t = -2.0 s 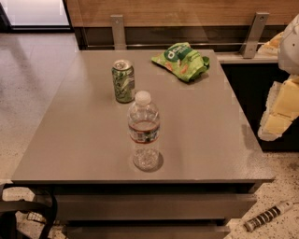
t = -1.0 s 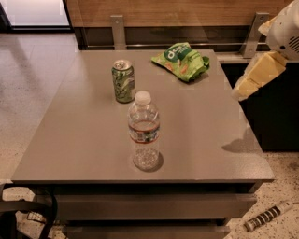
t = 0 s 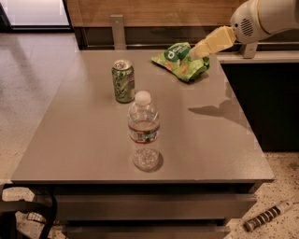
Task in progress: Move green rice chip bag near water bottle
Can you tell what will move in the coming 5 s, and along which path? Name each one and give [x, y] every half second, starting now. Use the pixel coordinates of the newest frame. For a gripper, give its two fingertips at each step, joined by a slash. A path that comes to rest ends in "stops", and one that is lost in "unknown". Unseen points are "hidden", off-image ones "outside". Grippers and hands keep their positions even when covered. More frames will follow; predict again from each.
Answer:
green rice chip bag: [182, 62] [182, 62] [182, 62] [182, 62] [182, 62] [178, 61] [174, 59] stops
robot gripper with yellow fingers: [192, 56]/[237, 20] [187, 56]/[230, 22] [180, 56]/[219, 28] [174, 59]/[208, 36] [167, 67]/[198, 45] [166, 70]/[183, 51] [166, 70]/[170, 61] [167, 70]/[168, 63] stops

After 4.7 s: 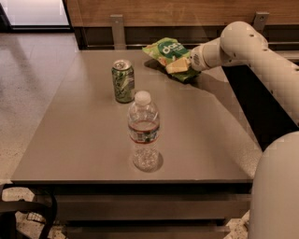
green rice chip bag: [174, 59] [174, 59] [179, 56] [187, 51] [195, 45] [201, 40] [206, 38] [224, 35] [231, 45] [228, 60] [223, 79]
robot gripper with yellow fingers: [167, 70]/[168, 63] [167, 70]/[168, 63] [172, 66]/[173, 60] [180, 61]/[181, 55] [187, 56]/[189, 50] [193, 51]/[194, 44] [197, 48]/[199, 42] [215, 45]/[216, 39] [220, 55]/[222, 47] [216, 70]/[217, 62] [210, 89]/[212, 81]

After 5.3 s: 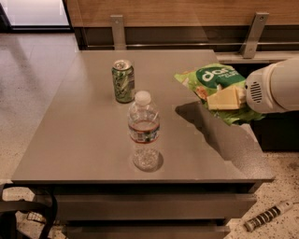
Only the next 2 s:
green rice chip bag: [221, 93] [215, 106] [213, 108] [214, 111] [218, 119]
robot gripper with yellow fingers: [208, 104]/[209, 95] [203, 118]/[204, 108] [202, 120]/[203, 111] [203, 120]/[207, 109] [208, 118]/[218, 102]

